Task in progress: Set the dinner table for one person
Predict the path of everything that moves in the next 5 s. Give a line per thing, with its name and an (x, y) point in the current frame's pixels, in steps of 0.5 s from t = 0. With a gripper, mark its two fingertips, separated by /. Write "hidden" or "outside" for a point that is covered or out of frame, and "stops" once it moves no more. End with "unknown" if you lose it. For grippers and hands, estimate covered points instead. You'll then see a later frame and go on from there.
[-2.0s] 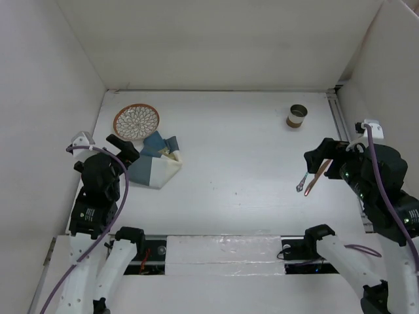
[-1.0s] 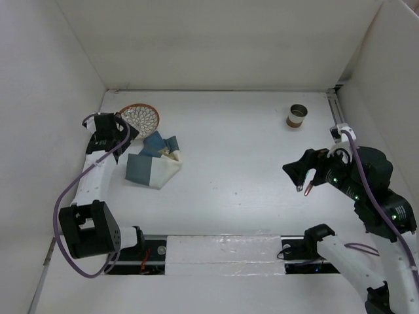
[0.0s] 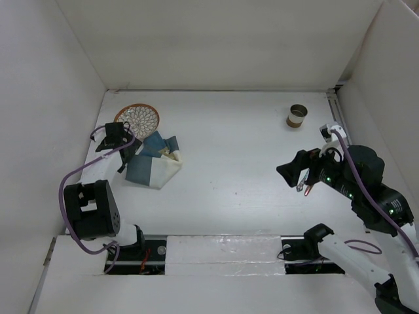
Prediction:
blue and tan placemat: (155, 161) (156, 160) (169, 151) (182, 153) (186, 163) (190, 173) (189, 170) (192, 158) (228, 128) (231, 126) (231, 126)
robot's left gripper: (123, 164)/(136, 147) (132, 161)/(138, 154) (150, 129)/(151, 128) (172, 160)/(175, 157) (178, 183)/(189, 177) (173, 184)/(187, 180) (156, 177)/(174, 168) (156, 176)/(174, 167) (161, 174)/(178, 165) (180, 150)/(200, 142) (212, 118)/(232, 119)
robot's right gripper: (277, 166)/(297, 159) (271, 165)/(291, 158) (269, 163)/(288, 156) (266, 156)/(286, 150) (235, 152)/(252, 149) (196, 138)/(210, 135) (190, 172)/(207, 166) (192, 153)/(210, 147) (236, 123)/(254, 123) (250, 141)/(270, 142) (257, 153)/(274, 158)

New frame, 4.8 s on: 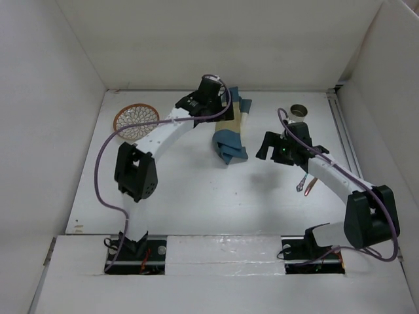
blue and tan placemat: (231, 126) (231, 126) (231, 126) (230, 126) (228, 125) (225, 123) (216, 122) (211, 125) stops
robot's left gripper: (210, 118)/(232, 116) (223, 132)/(242, 137) (229, 138)/(247, 148) (225, 139)/(240, 149) (232, 143)/(234, 144) (222, 124)/(223, 124) (194, 112)/(195, 112) (196, 125)/(197, 125) stops
robot's right gripper: (257, 156)/(274, 159) (264, 154)/(281, 160) (273, 154)/(289, 161) (272, 155)/(288, 162) (271, 155)/(288, 162) (266, 157)/(283, 163) (228, 153)/(242, 155) (202, 168)/(211, 178) (205, 156)/(210, 168) (215, 148)/(218, 156) (223, 148)/(223, 148)

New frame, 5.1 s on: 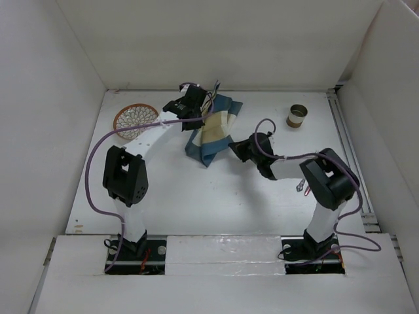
blue and tan placemat: (213, 126) (228, 128) (232, 120) (227, 98) (226, 90) (223, 129) (223, 130) (223, 130) (224, 136) stops
robot's left gripper: (195, 125)/(195, 125) (178, 129)/(179, 129) (178, 90)/(179, 90) (169, 66)/(169, 66) (169, 75)/(169, 75) (159, 134)/(178, 125) (190, 109)/(210, 101) (190, 142)/(209, 136) (190, 149)/(210, 144) stops
robot's right gripper: (231, 144)/(231, 144) (281, 133)/(281, 133) (299, 106)/(299, 106) (283, 61)/(283, 61) (280, 83)/(280, 83) (272, 131)/(287, 136) (248, 113)/(266, 116) (245, 136)/(263, 137) (246, 149)/(265, 149) (247, 146)/(266, 147) (247, 145)/(266, 147)

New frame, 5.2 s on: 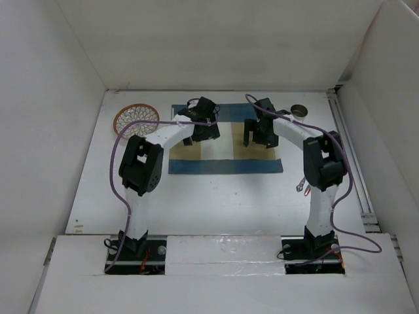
floral patterned plate: (136, 122) (136, 122) (137, 121) (137, 121) (141, 117) (160, 104) (227, 119) (228, 126) (228, 128) stops
robot's left gripper: (193, 143)/(214, 138) (163, 118)/(183, 105) (115, 145)/(125, 125) (126, 141)/(132, 130) (132, 128)/(132, 127) (141, 106)/(141, 106) (213, 128)/(213, 128) (212, 130)/(212, 129) (211, 132)/(212, 132) (208, 134)/(214, 128) (194, 140)/(207, 125)
robot's right gripper: (247, 145)/(267, 147) (254, 122)/(277, 124) (276, 142)/(298, 138) (281, 156)/(301, 148) (280, 156)/(300, 148) (273, 161)/(292, 154) (275, 157)/(295, 151) (276, 159)/(297, 152) (277, 161)/(298, 154) (277, 162)/(297, 155) (273, 142)/(295, 144)

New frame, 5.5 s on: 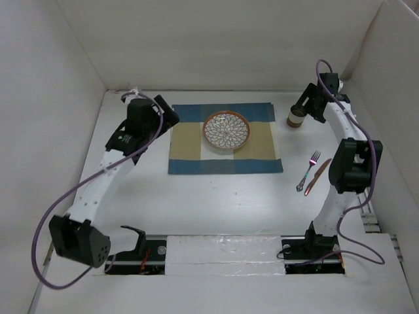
metal cup with brown base: (297, 116) (288, 113) (277, 107) (264, 95) (264, 105) stops
robot's left gripper: (157, 129)/(176, 115) (142, 155)/(165, 146) (144, 155)/(167, 147) (146, 154)/(169, 146) (146, 154)/(169, 147) (146, 155)/(169, 147) (138, 153)/(161, 143) (141, 154)/(164, 145) (140, 153)/(163, 144) stops
robot's right gripper: (300, 108)/(315, 118) (307, 117)/(307, 117) (287, 107)/(288, 107) (274, 99)/(274, 99) (268, 105)/(277, 108) (281, 76)/(301, 85) (313, 148)/(331, 161) (316, 168)/(331, 183) (312, 173)/(325, 186) (312, 178)/(322, 187) (317, 181)/(317, 181)

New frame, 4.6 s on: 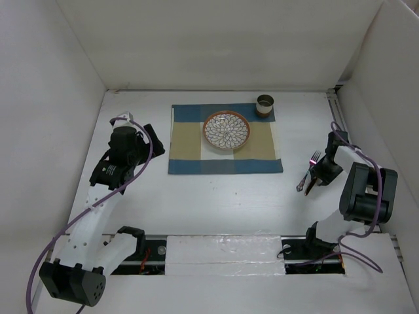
copper knife: (318, 177) (322, 176) (320, 168) (291, 140) (273, 144) (268, 142) stops
robot's right gripper: (313, 179)/(320, 185) (317, 181)/(317, 181) (327, 172)/(328, 173) (287, 145)/(288, 145) (273, 146)/(274, 146) (269, 147)/(270, 147) (268, 147)/(269, 147) (266, 142)/(274, 143) (302, 148)/(310, 152) (307, 165)/(314, 170) (310, 171)/(311, 172)

